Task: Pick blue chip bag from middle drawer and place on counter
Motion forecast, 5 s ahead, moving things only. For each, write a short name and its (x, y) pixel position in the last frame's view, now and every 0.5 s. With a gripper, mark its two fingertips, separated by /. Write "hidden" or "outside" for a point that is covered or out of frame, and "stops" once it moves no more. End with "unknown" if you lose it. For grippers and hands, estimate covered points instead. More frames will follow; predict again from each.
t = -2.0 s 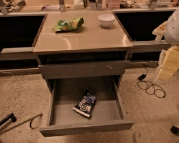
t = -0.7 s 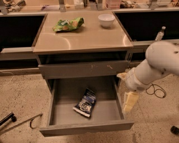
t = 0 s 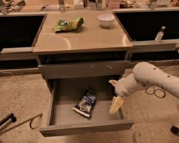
blue chip bag: (86, 103) (86, 103) (86, 103) (86, 103) (86, 103) (86, 103) (86, 103) (86, 104) (86, 105) (86, 103) (86, 98)
robot gripper: (111, 113)/(109, 81) (107, 111)/(104, 81) (100, 110)/(97, 81) (92, 109)/(90, 83) (90, 110)/(87, 84) (89, 110)/(85, 86) (86, 111)/(82, 89) (86, 114)/(82, 92) (86, 114)/(83, 94) (86, 111)/(83, 94) (87, 106)/(84, 90)

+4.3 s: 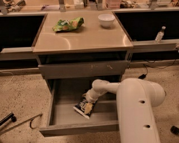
blue chip bag: (86, 105) (86, 100) (86, 94) (86, 91) (86, 89) (86, 80) (84, 50) (85, 46) (85, 42) (86, 40) (86, 37)
robot gripper: (86, 113)/(83, 96) (86, 108)/(84, 91) (87, 102)/(84, 87) (87, 98)/(85, 84) (87, 96)/(85, 82) (88, 87)/(84, 72) (87, 59)/(83, 39) (86, 54)/(83, 35) (86, 51)/(82, 33) (86, 48)/(82, 31) (87, 46)/(82, 30)

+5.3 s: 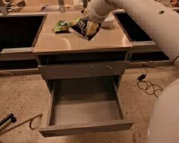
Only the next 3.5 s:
blue chip bag: (85, 26) (85, 11) (86, 8) (87, 19) (86, 24) stops
robot gripper: (88, 35)/(84, 17) (88, 20)/(84, 4) (89, 16)/(85, 1) (87, 26)/(85, 12) (86, 31)/(84, 17) (85, 32)/(83, 17) (84, 31)/(83, 16) (84, 30)/(82, 14)

